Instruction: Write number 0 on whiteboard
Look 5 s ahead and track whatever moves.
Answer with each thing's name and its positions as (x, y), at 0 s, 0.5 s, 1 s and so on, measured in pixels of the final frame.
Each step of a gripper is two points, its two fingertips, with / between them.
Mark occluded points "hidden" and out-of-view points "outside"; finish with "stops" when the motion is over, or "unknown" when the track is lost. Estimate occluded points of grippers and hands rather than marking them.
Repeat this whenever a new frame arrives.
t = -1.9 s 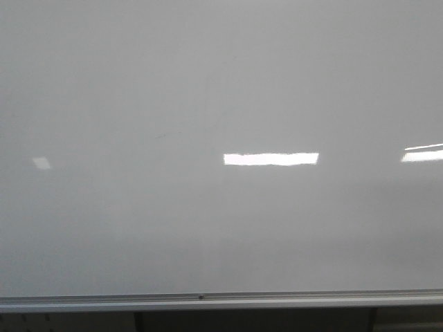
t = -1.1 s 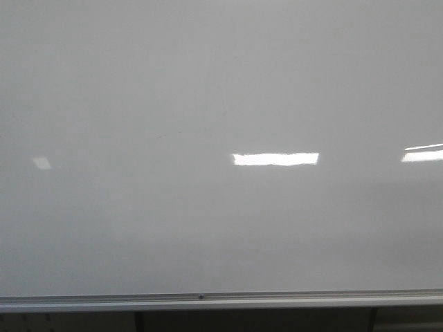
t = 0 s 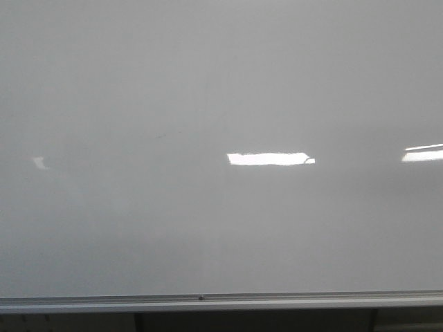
black whiteboard marker with taped magnet: hidden hidden hidden hidden hidden hidden hidden (2, 133) (113, 141) (159, 147) (186, 150)
left gripper: outside outside outside outside outside outside outside outside (104, 168)/(97, 171) (142, 185)/(134, 184) (165, 196)/(156, 192)

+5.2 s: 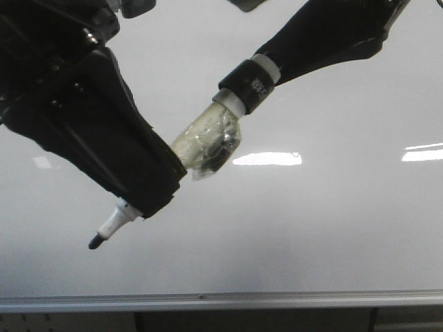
black whiteboard marker with taped magnet: (186, 150) (191, 145) (192, 144) (269, 123) (346, 102) (424, 81) (413, 21) (377, 1) (367, 18) (365, 32) (375, 53)
left gripper: (165, 196)/(156, 192) (171, 190)/(162, 187) (173, 189)/(164, 186) (177, 186)/(175, 176) (181, 183)/(186, 166) (185, 180)/(197, 156) (179, 186)/(189, 165) stops
right gripper: (239, 3)/(258, 72) (225, 40)/(253, 98) (217, 82)/(237, 102) (289, 67)/(304, 83) (361, 51)/(372, 62) (434, 35)/(441, 42) outside outside outside (374, 8)/(382, 10) (379, 28)/(388, 30)

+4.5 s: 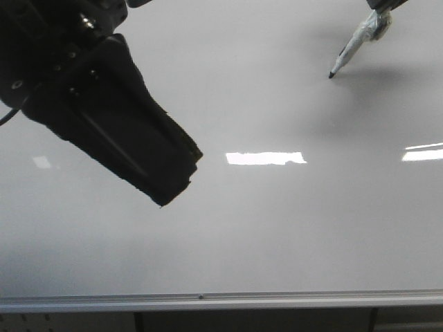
black whiteboard marker with taped magnet: (365, 33) (375, 53) (385, 73) (404, 69) (402, 17) (369, 10) (345, 51) (351, 4) (355, 11) (326, 23) (273, 32)
left gripper: (178, 188)/(187, 167) (178, 188)/(187, 167) (178, 188)/(187, 167) (178, 188)/(187, 167) (178, 188)/(187, 167) (178, 188)/(187, 167) (178, 188)/(187, 167) (185, 182)/(193, 161) (235, 112)/(218, 142) (256, 79)/(232, 126) (267, 64)/(249, 102)
right gripper: (374, 8)/(382, 10) (380, 29)/(388, 30) (385, 49)/(395, 51) (400, 46)/(410, 48) (406, 0)/(414, 0) outside (336, 24)/(348, 25) outside outside outside outside

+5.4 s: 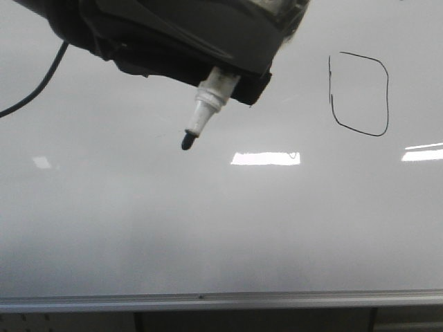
black whiteboard marker with taped magnet: (241, 39) (164, 91) (5, 102) (1, 109) (1, 116) hidden (1, 118) stops
left gripper: (273, 55)/(260, 89) (166, 117)/(158, 133) outside outside outside outside outside outside outside outside outside

